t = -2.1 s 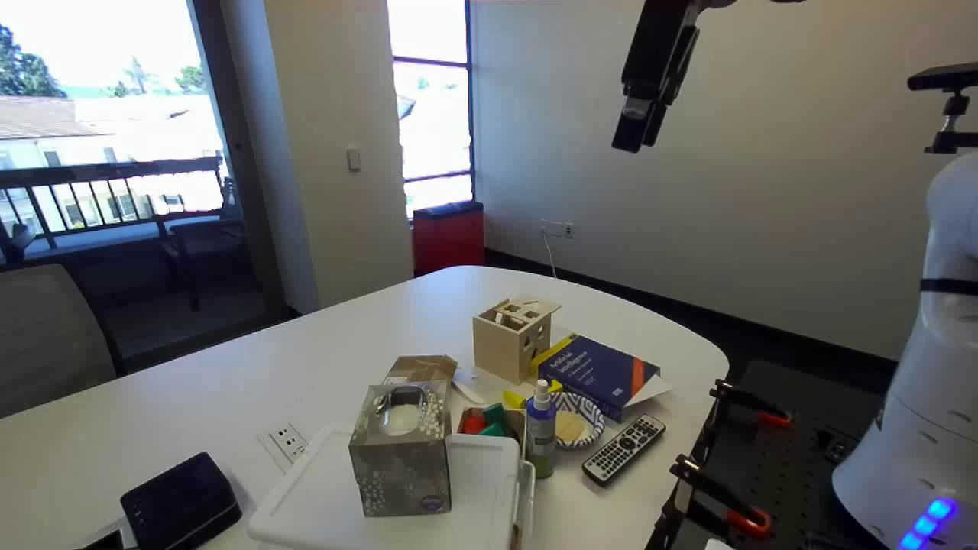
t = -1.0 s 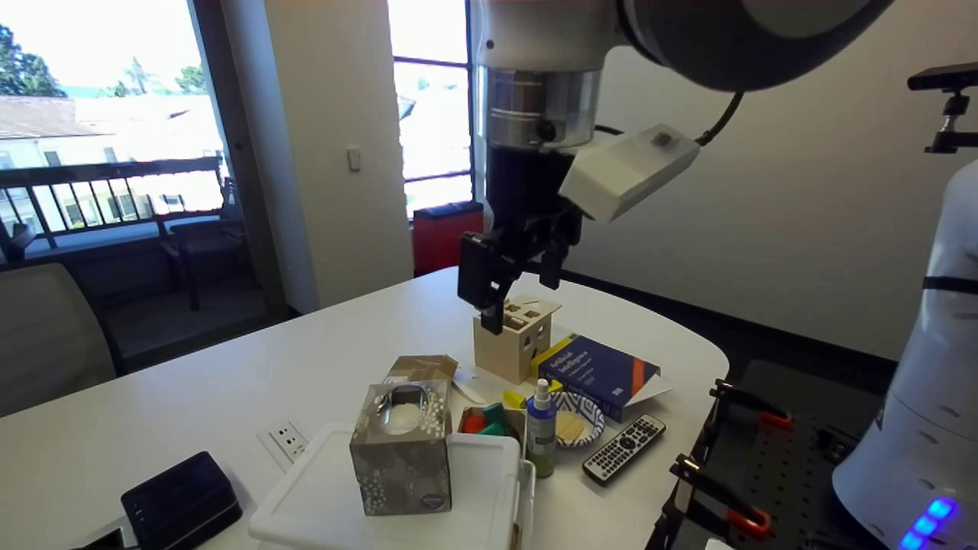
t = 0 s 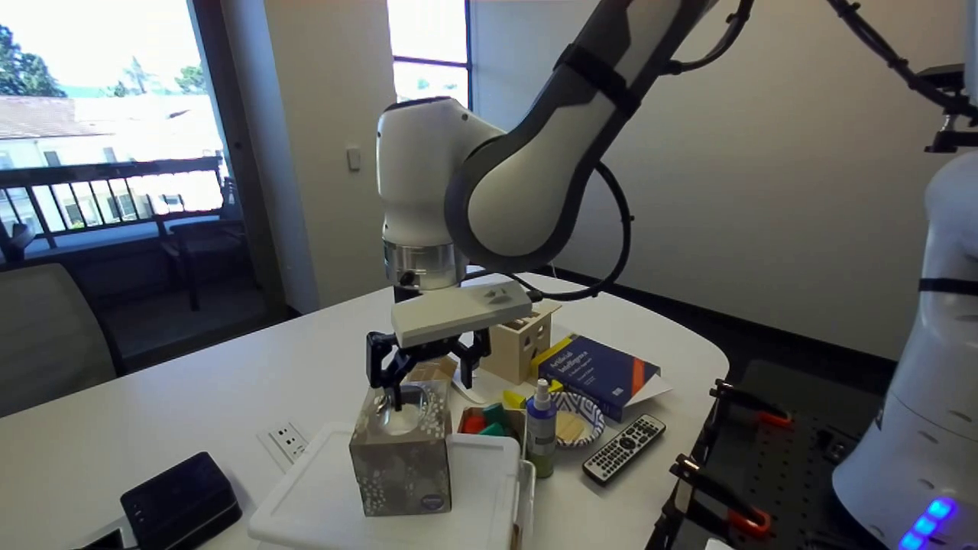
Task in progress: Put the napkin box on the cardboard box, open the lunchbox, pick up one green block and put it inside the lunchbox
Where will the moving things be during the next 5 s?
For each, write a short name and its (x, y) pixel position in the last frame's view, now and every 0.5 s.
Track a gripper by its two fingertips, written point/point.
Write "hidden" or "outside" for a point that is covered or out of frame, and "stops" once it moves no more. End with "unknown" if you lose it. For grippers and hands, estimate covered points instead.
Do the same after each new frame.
gray patterned napkin box: (403, 446) (400, 449) (379, 443) (345, 395) (335, 342) (364, 332) (393, 323) (403, 331) (406, 344) (416, 356) (419, 359)
gripper: (461, 384)/(398, 404) (447, 398)/(396, 412) (434, 410)/(417, 415) (400, 383)/(396, 383) (395, 305)/(391, 305) (425, 289)/(422, 290) (436, 305)/(433, 305) (442, 317)/(440, 317) (441, 331)/(438, 331) (444, 330)/(424, 334) (435, 317)/(395, 321)

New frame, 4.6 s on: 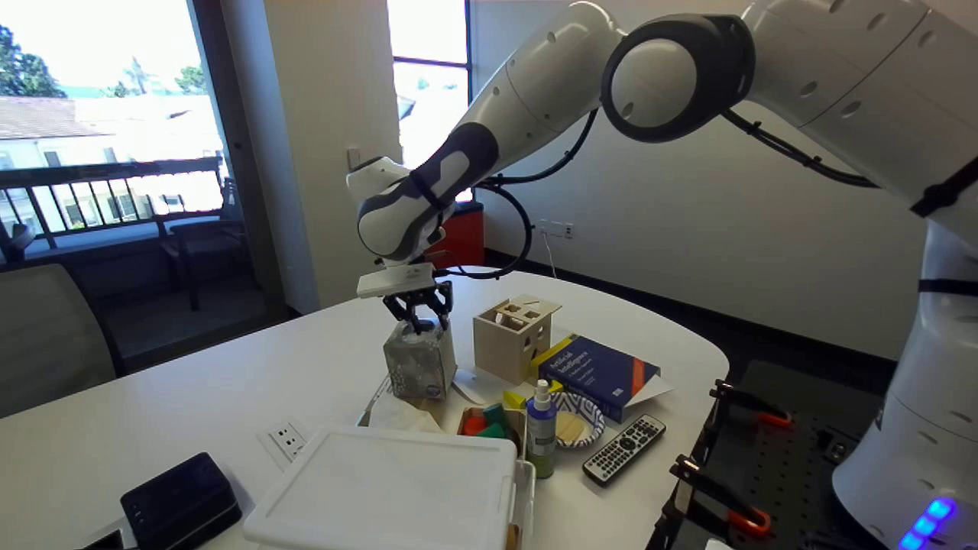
white lunchbox lid: (390, 489) (390, 489) (390, 489) (390, 489) (390, 489) (390, 489) (390, 489) (387, 489) (382, 488) (377, 487) (361, 486)
gripper: (443, 328)/(420, 332) (428, 312)/(387, 316) (406, 287)/(356, 291) (456, 334)/(402, 345) (555, 421)/(498, 440) (647, 488)/(586, 511) (613, 485)/(551, 503) (596, 483)/(534, 502) (586, 489)/(525, 510) (570, 499)/(509, 521) (550, 499)/(489, 523)

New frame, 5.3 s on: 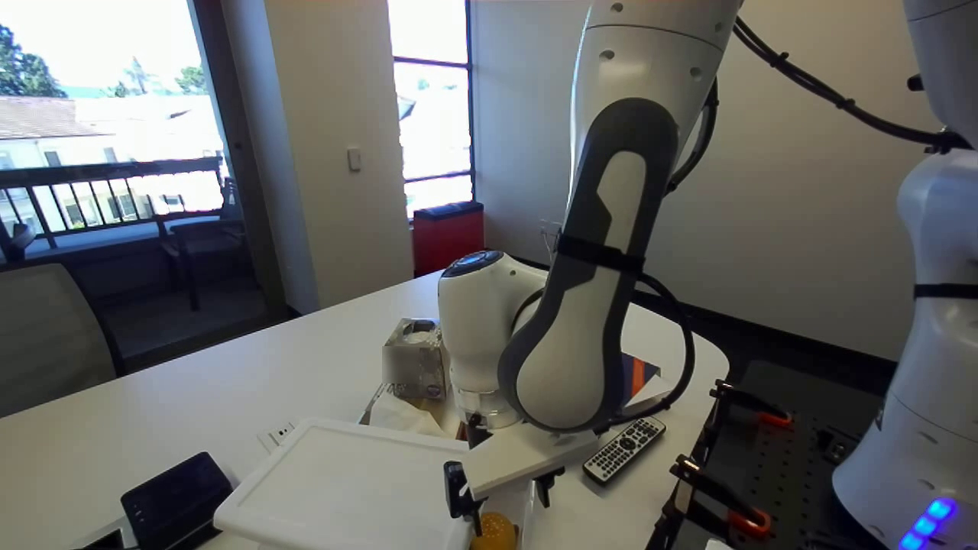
white lunchbox lid: (351, 486) (334, 483) (317, 481) (301, 477) (289, 475) (280, 469) stops
gripper: (539, 501)/(479, 527) (523, 505)/(463, 532) (499, 509)/(440, 538) (474, 510)/(413, 539) (458, 488)/(398, 512) (461, 416)/(408, 422) (483, 406)/(434, 403) (512, 428)/(464, 422) (513, 443)/(466, 432) (503, 446)/(459, 430) (501, 445)/(460, 426)

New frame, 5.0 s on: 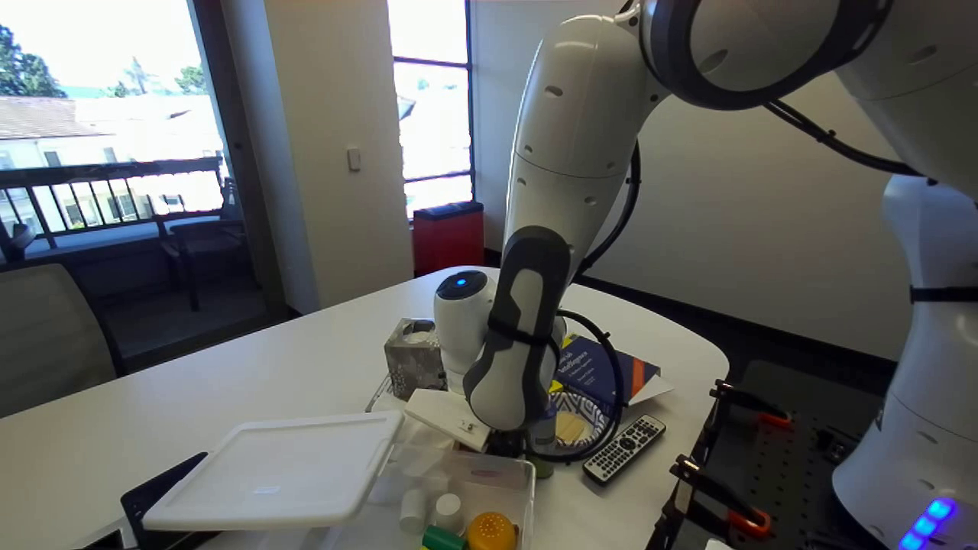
green block: hidden hidden hidden hidden hidden hidden hidden (434, 442) (443, 477) hidden hidden
gripper: (501, 445)/(460, 426) (504, 448)/(466, 426) (498, 448)/(471, 433) (488, 445)/(475, 438) (484, 445)/(471, 437) (468, 434)/(454, 427) (475, 410)/(461, 403) (451, 429)/(431, 423) (450, 490)/(426, 487) (462, 504)/(440, 503) (469, 505)/(420, 504)

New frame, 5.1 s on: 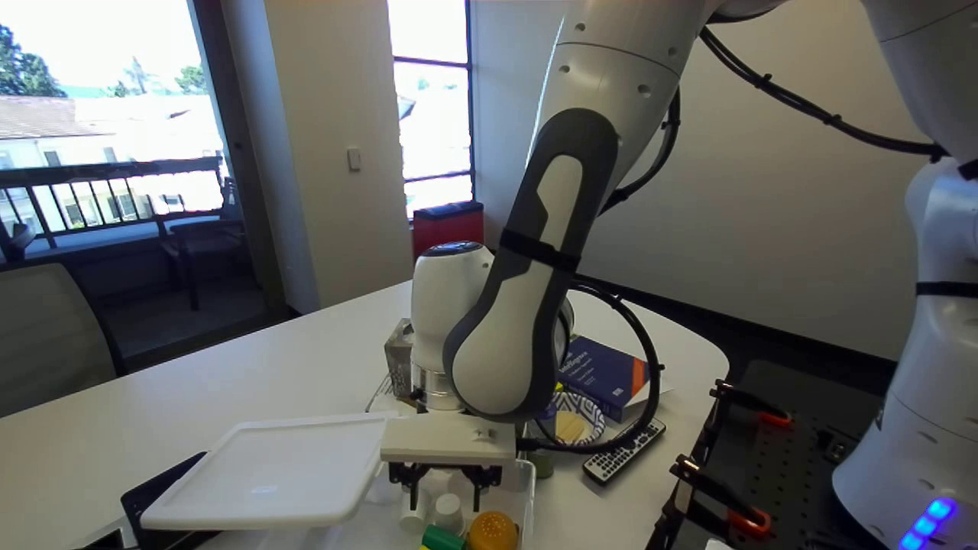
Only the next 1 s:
gripper: (471, 503)/(417, 502) (464, 466)/(399, 467) (471, 380)/(403, 384)

